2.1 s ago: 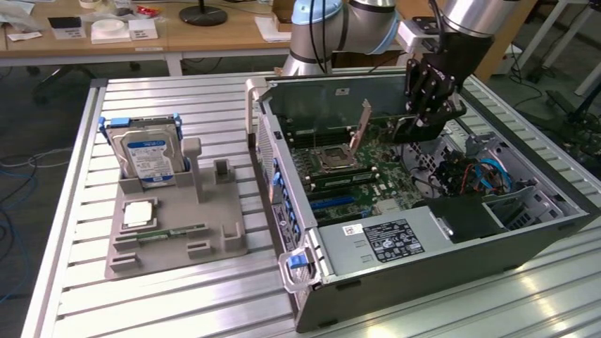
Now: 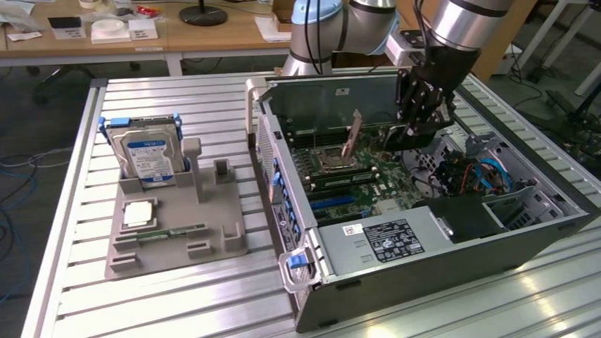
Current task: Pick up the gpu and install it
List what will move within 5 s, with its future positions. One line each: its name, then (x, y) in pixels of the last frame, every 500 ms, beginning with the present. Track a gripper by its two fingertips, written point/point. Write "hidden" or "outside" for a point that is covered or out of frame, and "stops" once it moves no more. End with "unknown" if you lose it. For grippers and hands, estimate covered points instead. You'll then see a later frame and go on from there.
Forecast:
graphics card with metal bracket: (390, 138) (390, 138) (388, 141) (387, 144) (386, 147) (383, 149) stops
gripper: (398, 133)/(403, 140) (398, 134)/(402, 140) (397, 136)/(401, 143) (396, 139)/(400, 146) (396, 141)/(400, 148) stops

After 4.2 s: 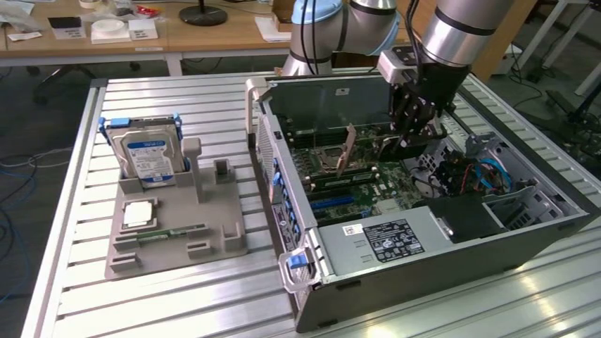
graphics card with metal bracket: (382, 150) (381, 151) (379, 152) (378, 152) (377, 153) (374, 155) (372, 157) stops
gripper: (392, 144)/(396, 151) (392, 144)/(397, 151) (392, 144)/(397, 152) (389, 145)/(394, 152) (387, 146)/(391, 153) (385, 147)/(389, 154) (383, 149)/(387, 156) stops

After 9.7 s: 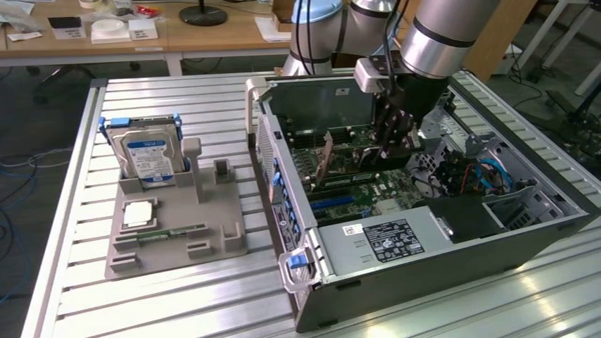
graphics card with metal bracket: (362, 161) (361, 162) (361, 162) (360, 163) (360, 163) (358, 164) (356, 165) (354, 166) (351, 167) stops
gripper: (374, 155)/(377, 162) (374, 155)/(377, 162) (374, 155)/(377, 162) (374, 155)/(378, 162) (372, 155)/(376, 163) (372, 155)/(376, 163) (368, 156)/(372, 163) (365, 157)/(369, 165) (363, 159)/(366, 166) stops

